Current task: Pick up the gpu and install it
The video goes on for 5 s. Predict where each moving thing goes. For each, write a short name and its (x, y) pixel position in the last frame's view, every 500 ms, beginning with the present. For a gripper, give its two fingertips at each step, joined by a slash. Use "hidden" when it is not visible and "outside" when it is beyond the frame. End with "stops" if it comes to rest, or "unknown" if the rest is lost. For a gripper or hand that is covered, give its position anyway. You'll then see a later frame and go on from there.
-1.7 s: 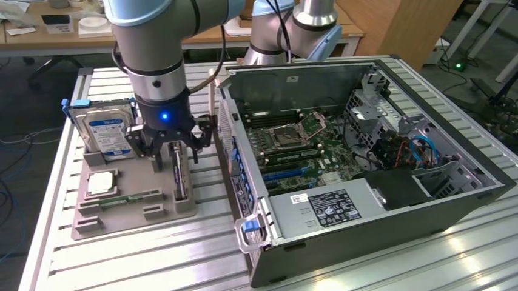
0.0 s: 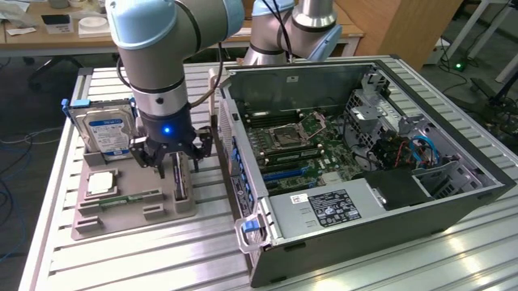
gripper: (195, 171)/(164, 176) (195, 171)/(164, 176) (195, 171)/(164, 176) (190, 173)/(169, 176) (187, 174)/(172, 176) stops

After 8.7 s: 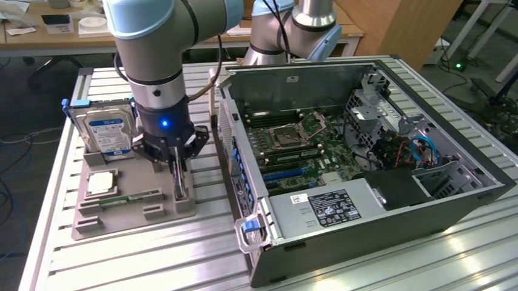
slim graphics card: (177, 167) (177, 166) (177, 165) (177, 164) (176, 163) (176, 161) (176, 159) (175, 157) (175, 155) stops
gripper: (183, 170)/(173, 171) (183, 168)/(173, 170) (183, 168)/(173, 170) (183, 168)/(173, 169) (183, 167)/(173, 168) (182, 166)/(173, 167) (182, 163)/(172, 165) (182, 161)/(172, 162) (181, 158)/(171, 160) (181, 155)/(171, 157) (181, 154)/(170, 155)

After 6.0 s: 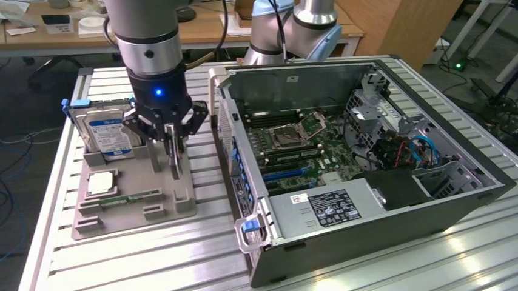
slim graphics card: (173, 148) (173, 146) (173, 144) (172, 142) (172, 140) (172, 138) (172, 136) (171, 135) (171, 133) (170, 130) (170, 127)
gripper: (180, 150)/(170, 152) (180, 149)/(169, 150) (180, 147)/(169, 149) (179, 146)/(169, 147) (179, 144)/(169, 146) (179, 143)/(168, 145) (179, 141)/(168, 142) (178, 139)/(168, 140) (178, 136)/(167, 138) (178, 134)/(167, 135) (177, 131)/(166, 133)

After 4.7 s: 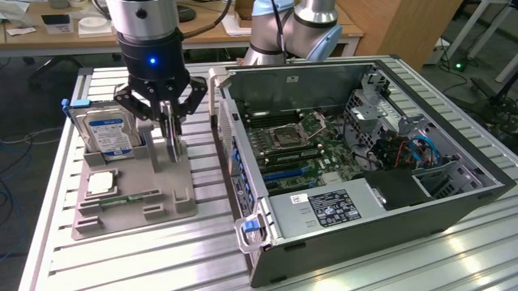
slim graphics card: (170, 129) (170, 125) (170, 123) (169, 120) (169, 118) (169, 115) (168, 112) (168, 109) (167, 106) (167, 102) (166, 99)
gripper: (178, 133)/(166, 134) (177, 130)/(166, 132) (177, 128)/(165, 129) (177, 125)/(165, 127) (176, 123)/(164, 124) (176, 121)/(164, 122) (175, 118)/(164, 119) (175, 115)/(163, 117) (175, 113)/(163, 114) (174, 110)/(162, 111) (174, 107)/(161, 108)

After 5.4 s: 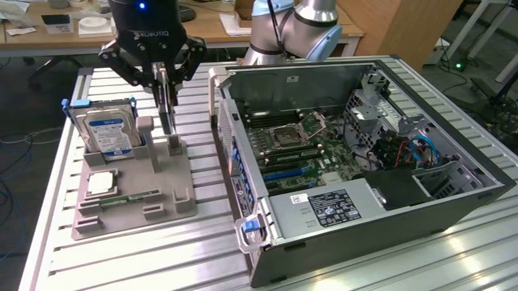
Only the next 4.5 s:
slim graphics card: (166, 95) (165, 92) (165, 88) (164, 84) (164, 79) (163, 75) (162, 70) (162, 68) stops
gripper: (173, 104)/(161, 105) (173, 101)/(160, 102) (172, 97)/(160, 99) (172, 94)/(159, 95) (171, 89)/(158, 91) (171, 85)/(157, 87) (170, 81)/(157, 83) (169, 77)/(156, 78) stops

